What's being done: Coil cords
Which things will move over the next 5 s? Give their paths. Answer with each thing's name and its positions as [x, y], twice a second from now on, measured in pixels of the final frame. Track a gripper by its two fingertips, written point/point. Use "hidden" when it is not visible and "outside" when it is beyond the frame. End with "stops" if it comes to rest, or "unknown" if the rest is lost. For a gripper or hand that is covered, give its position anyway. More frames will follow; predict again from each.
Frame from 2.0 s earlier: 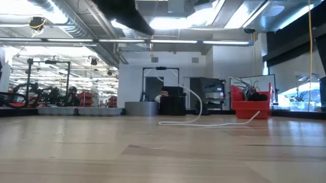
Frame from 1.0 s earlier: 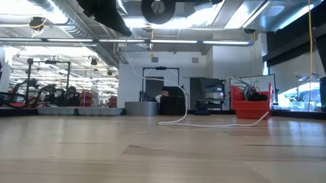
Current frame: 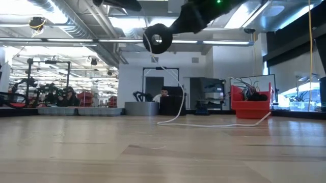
white cord: [180, 96] [190, 97] [191, 96] [182, 94] [162, 96] [133, 90] [138, 85] [151, 79] [152, 80] [157, 77] [162, 67]
black spool: [157, 39] [148, 27] [149, 19] hidden hidden hidden hidden hidden [150, 13] [158, 2] hidden
robot's left gripper: [140, 8]/[140, 8] [164, 18]/[165, 18] [165, 36]/[165, 36] [165, 42]/[165, 42] [161, 52]/[161, 52] [136, 33]/[136, 33] [128, 6]/[128, 6] [155, 1]/[155, 1] [167, 34]/[168, 34] [168, 52]/[168, 52] [161, 63]/[161, 63]
robot's right gripper: [166, 28]/[166, 28] [157, 18]/[157, 18] [161, 1]/[161, 1] outside outside outside [169, 10]/[169, 10] [163, 22]/[163, 22] [158, 3]/[158, 3] outside outside

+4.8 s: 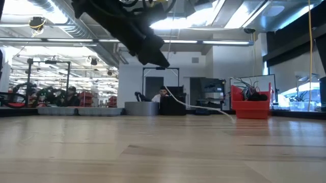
white cord: [171, 71] [149, 61] [137, 56] [149, 54] [176, 48] [155, 66] [168, 84] [163, 90] [157, 96] [151, 101] [135, 95]
black spool: hidden [175, 0] [165, 3] [163, 1] [157, 12] [163, 0] [164, 1] [163, 1] [162, 0] [161, 0] [157, 20]
robot's left gripper: [165, 66]/[166, 67] [143, 42]/[143, 42] [126, 33]/[126, 33] [139, 21]/[139, 21] outside [138, 16]/[139, 15] [117, 21]/[115, 17] [164, 28]/[166, 24] [170, 39]/[172, 35] [154, 45]/[154, 45] [134, 14]/[134, 14]

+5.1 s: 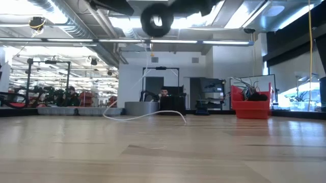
white cord: [132, 94] [137, 90] [135, 89] [138, 84] [137, 85] [137, 87] [137, 87] [130, 85] [110, 85] [117, 84] [128, 82]
black spool: [157, 20] [149, 31] [150, 28] [148, 13] [150, 14] [150, 14] [151, 16] [149, 2] [144, 1] [147, 33] [144, 29]
robot's left gripper: [133, 13]/[133, 13] [151, 7]/[151, 7] [162, 18]/[162, 18] [161, 22]/[161, 21] [146, 8]/[147, 6] [149, 43]/[151, 42] [149, 51]/[150, 50] [142, 52]/[142, 52] [120, 46]/[120, 46] [124, 10]/[124, 9] [157, 16]/[157, 16]
robot's right gripper: [165, 6]/[165, 6] [159, 22]/[159, 21] [160, 17]/[160, 17] [157, 2]/[157, 2] [160, 4]/[160, 4] [160, 4]/[160, 4] [160, 6]/[160, 6] outside outside [156, 20]/[156, 20] [153, 22]/[153, 22]

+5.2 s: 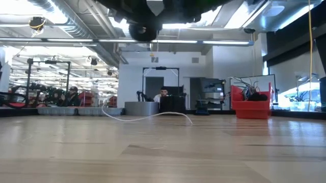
white cord: [132, 81] [137, 77] [142, 72] [147, 72] [153, 73] [158, 73] [162, 67] [167, 59] [167, 51] [155, 41] [162, 42]
black spool: [143, 27] hidden hidden hidden hidden [146, 16] hidden hidden hidden [167, 1] [160, 16]
robot's left gripper: [160, 27]/[161, 27] [163, 31]/[163, 31] [153, 40]/[153, 40] [134, 5]/[134, 5] outside [163, 11]/[163, 11] [164, 16]/[164, 16] [161, 26]/[161, 26] [158, 30]/[158, 30] [136, 19]/[136, 19] [142, 10]/[142, 10]
robot's right gripper: [154, 18]/[154, 18] outside outside outside [163, 15]/[163, 15] outside outside outside outside outside [170, 24]/[170, 24]

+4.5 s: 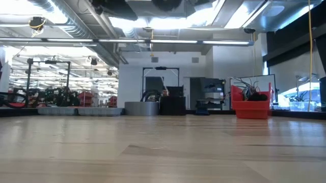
white cord: [155, 41] [162, 42] [168, 42] [165, 32] [160, 18] [157, 11] [149, 17] [141, 14] [146, 21] [150, 29] [154, 31]
black spool: [167, 1] [160, 16] [153, 27] [150, 7] hidden hidden hidden hidden hidden hidden [146, 23]
robot's left gripper: [136, 19]/[136, 19] [142, 10]/[142, 10] [163, 13]/[163, 13] [165, 20]/[165, 20] [164, 22]/[164, 22] [161, 29]/[161, 29] [146, 28]/[146, 28] [132, 20]/[132, 20] [135, 10]/[135, 10] [156, 11]/[156, 11] [158, 26]/[158, 26]
robot's right gripper: outside [170, 24]/[170, 24] [162, 18]/[162, 18] outside outside outside outside outside [167, 20]/[167, 20] [157, 19]/[157, 19] [154, 6]/[154, 6]

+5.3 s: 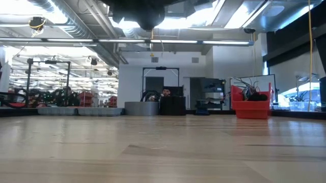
white cord: [157, 28] hidden [166, 17] [160, 57] [155, 96] [153, 113] [154, 114] [155, 115] [156, 115] [158, 115] [160, 106]
black spool: [149, 15] hidden [172, 16] [162, 55] [153, 94] [150, 110] [151, 111] [152, 111] [154, 111] [156, 110] [156, 100]
robot's left gripper: [159, 27]/[159, 27] [154, 38]/[154, 38] [136, 27]/[136, 27] [128, 35]/[128, 35] [135, 69]/[135, 69] [146, 87]/[146, 87] [146, 102]/[144, 107] [149, 94]/[146, 101] [149, 101]/[147, 109] [151, 104]/[150, 110] [150, 98]/[150, 99]
robot's right gripper: outside outside [178, 2]/[178, 2] [166, 62]/[166, 62] [158, 91]/[158, 90] [160, 95]/[160, 88] [169, 99]/[168, 91] [173, 100]/[172, 92] [172, 101]/[171, 93] [171, 101]/[171, 93] [177, 88]/[175, 79]

